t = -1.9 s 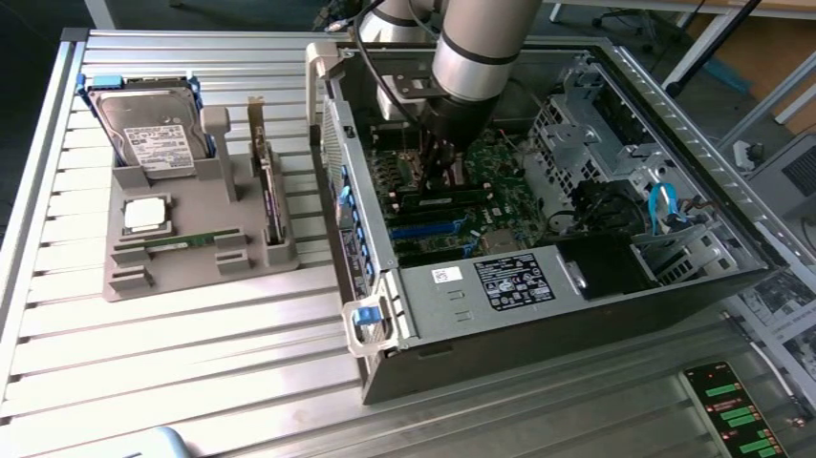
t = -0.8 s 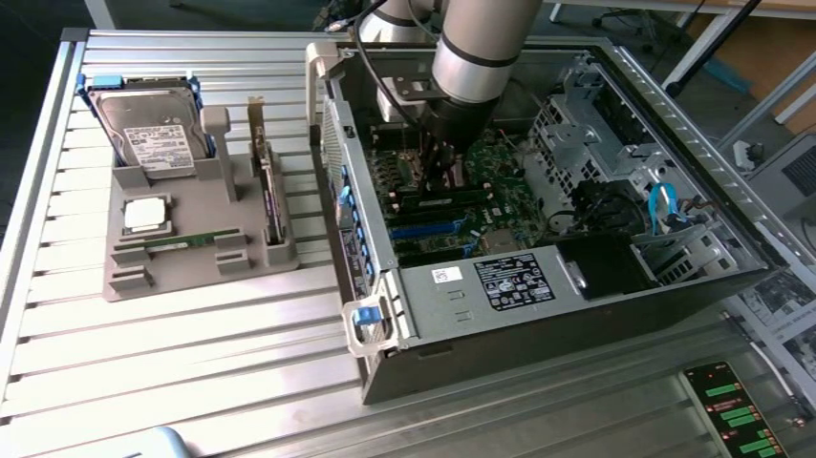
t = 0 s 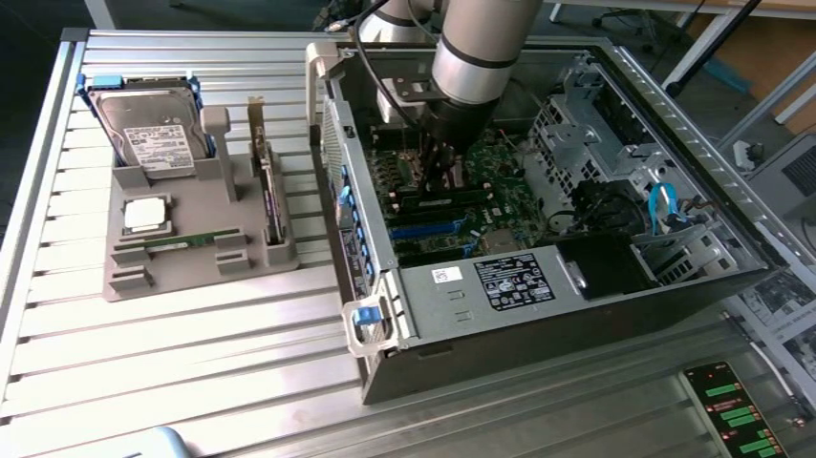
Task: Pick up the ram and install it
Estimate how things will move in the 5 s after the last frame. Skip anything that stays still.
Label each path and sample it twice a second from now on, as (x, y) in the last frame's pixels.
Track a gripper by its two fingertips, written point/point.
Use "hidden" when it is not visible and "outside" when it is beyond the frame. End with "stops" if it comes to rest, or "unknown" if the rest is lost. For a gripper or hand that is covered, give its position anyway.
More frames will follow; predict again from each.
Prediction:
gripper: (427, 196)/(427, 196) (427, 197)/(427, 197) (427, 197)/(427, 197) (427, 198)/(427, 198) (427, 197)/(427, 198) (428, 195)/(428, 195) (430, 190)/(430, 190) (432, 184)/(432, 184) (435, 178)/(435, 178) (438, 170)/(438, 170) (441, 162)/(441, 163)

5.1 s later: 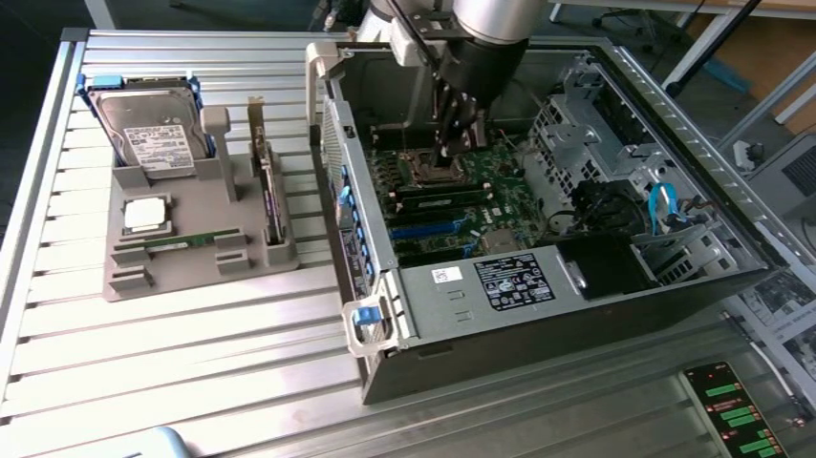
gripper: (442, 161)/(442, 161) (444, 155)/(444, 155) (447, 148)/(447, 148) (449, 143)/(449, 143) (451, 138)/(451, 139) (451, 137)/(451, 137) (452, 137)/(452, 137) (459, 136)/(459, 136) (469, 136)/(469, 136) (481, 135)/(481, 135) (490, 134)/(490, 134)

